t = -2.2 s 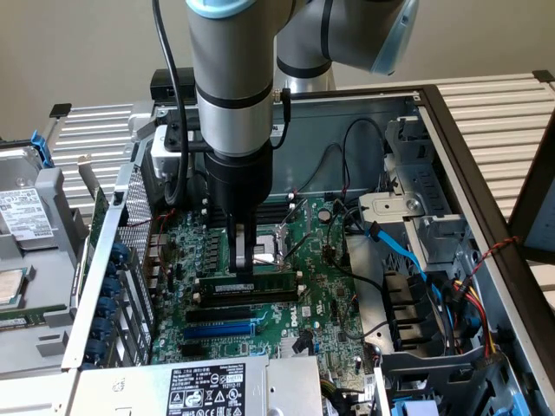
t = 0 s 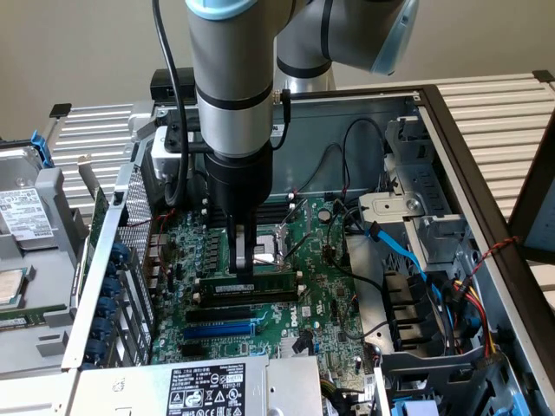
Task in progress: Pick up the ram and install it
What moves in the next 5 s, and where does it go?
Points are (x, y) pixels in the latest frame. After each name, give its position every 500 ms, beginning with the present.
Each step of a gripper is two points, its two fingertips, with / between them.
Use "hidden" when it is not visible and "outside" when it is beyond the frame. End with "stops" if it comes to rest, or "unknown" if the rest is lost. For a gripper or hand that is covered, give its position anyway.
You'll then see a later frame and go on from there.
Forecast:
black robot gripper: (245, 280)/(245, 276) (245, 281)/(245, 277) (245, 281)/(245, 278) (245, 282)/(245, 278) (245, 282)/(245, 278) (245, 282)/(245, 278) (245, 284)/(245, 276) (245, 285)/(245, 273) (245, 283)/(245, 270) (244, 274)/(244, 263) (244, 271)/(244, 265)

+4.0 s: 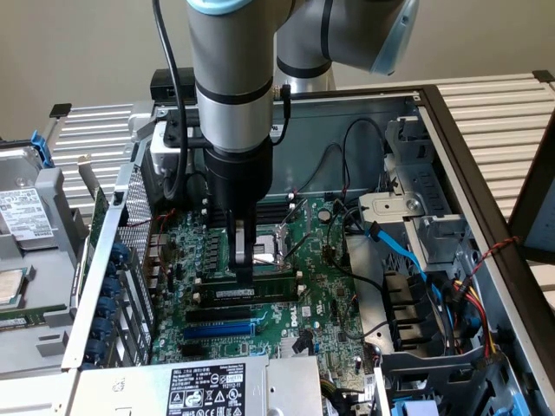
black robot gripper: (245, 283)/(245, 270) (244, 274)/(244, 263) (244, 271)/(244, 265) (244, 270)/(244, 266) (245, 270)/(245, 267) (247, 271)/(247, 268) (249, 272)/(249, 269) (251, 273)/(251, 270) (251, 275)/(251, 272) (251, 278)/(251, 274) (251, 280)/(251, 276)

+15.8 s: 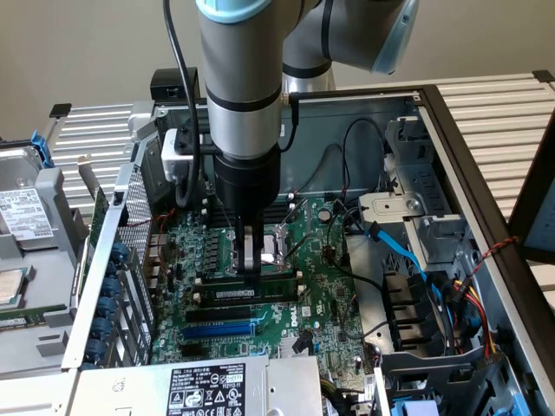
black robot gripper: (251, 284)/(251, 281) (251, 284)/(251, 281) (251, 284)/(251, 281) (251, 285)/(251, 281) (251, 285)/(251, 281) (251, 285)/(251, 281) (251, 282)/(251, 278) (250, 279)/(250, 276) (250, 277)/(250, 273) stops

